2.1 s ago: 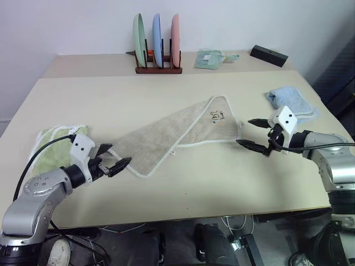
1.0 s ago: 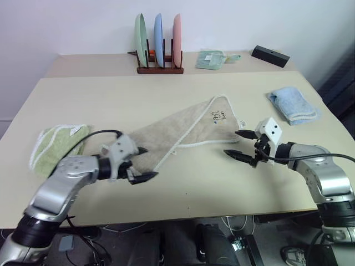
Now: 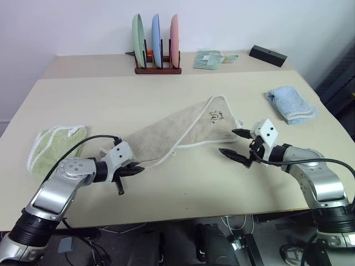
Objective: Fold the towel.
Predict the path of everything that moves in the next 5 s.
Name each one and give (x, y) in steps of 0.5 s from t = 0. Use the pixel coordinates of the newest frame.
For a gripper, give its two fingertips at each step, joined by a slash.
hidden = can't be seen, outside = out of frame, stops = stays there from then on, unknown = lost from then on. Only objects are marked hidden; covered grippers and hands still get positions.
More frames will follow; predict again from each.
beige towel with white trim: (172, 134) (163, 147) (154, 159) (154, 159) (158, 154) (166, 139) (169, 83) (175, 118) (173, 144) (172, 158) (172, 156)
left gripper: (141, 163)/(145, 168) (128, 186)/(130, 191) (114, 206)/(116, 210) (116, 204)/(118, 207) (119, 183)/(121, 185) (120, 106)/(121, 108) (96, 88)/(97, 90) (102, 129)/(103, 131) (104, 154)/(106, 155) (107, 163)/(108, 165) (106, 160)/(110, 163)
right gripper: (231, 131)/(219, 149) (229, 119)/(219, 140) (223, 107)/(216, 131) (205, 103)/(201, 126) (215, 104)/(217, 108) (239, 96)/(240, 99) (246, 69)/(247, 72) (243, 109)/(244, 112) (239, 124)/(241, 127) (234, 129)/(236, 132) (231, 122)/(232, 129)

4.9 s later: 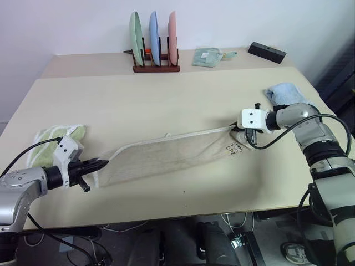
beige towel with white trim: (172, 156) (172, 156) (172, 156) (172, 156) (172, 155) (183, 153) (203, 149) (207, 149) (204, 151) stops
left gripper: (108, 160)/(109, 162) (99, 157)/(114, 166) (97, 136)/(113, 144) (142, 142)/(156, 163) (166, 144)/(177, 168) (168, 142)/(180, 166) (167, 141)/(179, 164) (165, 140)/(177, 162) (163, 140)/(176, 161) (164, 144)/(177, 165) (167, 152)/(181, 173)
right gripper: (230, 125)/(231, 129) (238, 108)/(236, 127) (257, 89)/(245, 115) (253, 133)/(245, 141) (241, 147)/(243, 151) (254, 140)/(255, 142) (262, 127)/(263, 130) (237, 133)/(237, 135) (227, 155)/(225, 158) (233, 151)/(229, 156) (232, 147)/(230, 150)

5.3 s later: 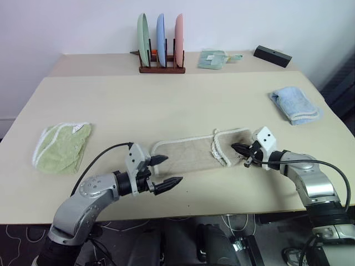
beige towel with white trim: (205, 151) (205, 151) (205, 150) (200, 148) (196, 148) stops
left gripper: (169, 157)/(183, 177) (169, 168)/(178, 173) (168, 163)/(172, 164) (158, 151)/(160, 152) (167, 151)/(169, 153) (193, 158)/(196, 162) (201, 137)/(208, 142) (186, 133)/(192, 136) (179, 145)/(181, 146) (173, 139)/(175, 140) (169, 143)/(171, 144)
right gripper: (232, 145)/(231, 146) (231, 127)/(223, 139) (226, 120)/(215, 138) (223, 125)/(213, 144) (229, 128)/(219, 146) (239, 128)/(227, 144) (244, 126)/(234, 137) (220, 138)/(217, 142) (212, 144)/(207, 150) (225, 137)/(217, 148) (221, 145)/(221, 152)

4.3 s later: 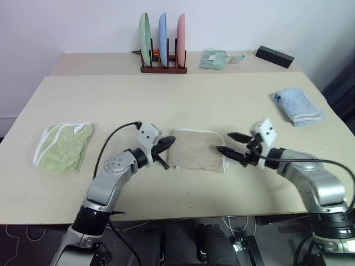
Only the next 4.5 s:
beige towel with white trim: (197, 150) (196, 150) (195, 150) (194, 149) (217, 131) (294, 79) (297, 101) (295, 102) (295, 103) (298, 104)
left gripper: (174, 137)/(176, 138) (170, 141)/(172, 143) (167, 147)/(168, 149) (164, 155)/(165, 157) (166, 155)/(167, 157) (171, 155)/(173, 157) (173, 160)/(175, 162) (163, 157)/(165, 159) (132, 141)/(134, 142) (129, 142)/(131, 144)
right gripper: (227, 134)/(216, 147) (223, 142)/(220, 151) (215, 148)/(219, 153) (203, 145)/(204, 148) (228, 128)/(229, 130) (300, 78)/(301, 81) (306, 103)/(306, 108) (314, 85)/(305, 98) (268, 87)/(246, 100) (239, 116)/(225, 132)

